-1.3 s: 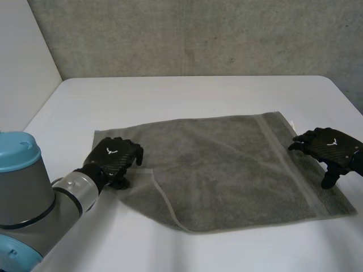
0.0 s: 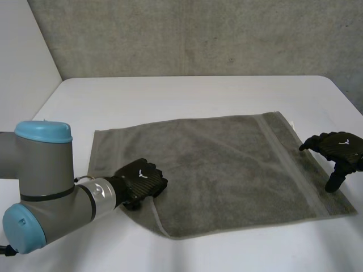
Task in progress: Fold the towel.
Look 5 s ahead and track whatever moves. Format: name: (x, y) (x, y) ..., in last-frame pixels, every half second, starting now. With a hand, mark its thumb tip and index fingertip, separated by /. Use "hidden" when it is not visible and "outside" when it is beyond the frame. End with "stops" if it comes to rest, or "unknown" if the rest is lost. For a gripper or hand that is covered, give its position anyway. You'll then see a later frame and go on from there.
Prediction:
gray towel: (218, 172) (218, 172) (217, 166) (216, 159) (206, 154) (211, 128) (199, 114) (182, 104) (189, 139) (199, 164) (209, 157)
left black-gloved robot hand: (138, 206)/(155, 196) (139, 204)/(154, 193) (134, 182)/(143, 175) (126, 162)/(133, 156) (123, 160)/(130, 153) (84, 109)/(92, 97) (82, 101)/(88, 88) (90, 106)/(95, 95) (95, 160)/(99, 151) (103, 166)/(109, 158) (122, 137)/(127, 131)
right black-gloved robot hand: (329, 190)/(300, 149) (328, 191)/(299, 150) (324, 200)/(298, 158) (317, 211)/(296, 168) (325, 170)/(316, 154) (352, 94)/(345, 85) (323, 90)/(314, 80) (279, 106)/(269, 96) (285, 159)/(277, 150) (306, 168)/(296, 160) (297, 144)/(289, 134)

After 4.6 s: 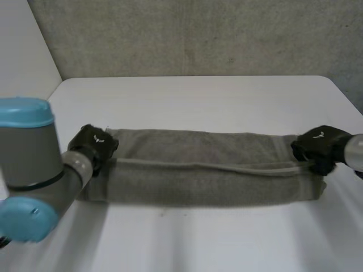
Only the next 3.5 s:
gray towel: (201, 168) (211, 154) (211, 154) (218, 155) (241, 159) (229, 160) (216, 161) (206, 162)
left black-gloved robot hand: (105, 164)/(112, 156) (126, 130)/(131, 124) (121, 121)/(131, 100) (111, 139)/(123, 108) (106, 149)/(121, 111) (115, 150)/(132, 110) (125, 151)/(142, 109) (133, 151)/(150, 108)
right black-gloved robot hand: (310, 167)/(299, 159) (294, 138)/(287, 128) (297, 138)/(284, 102) (318, 168)/(305, 143) (356, 150)/(349, 138) (322, 160)/(316, 147) (289, 170)/(283, 156) (261, 177)/(256, 163)

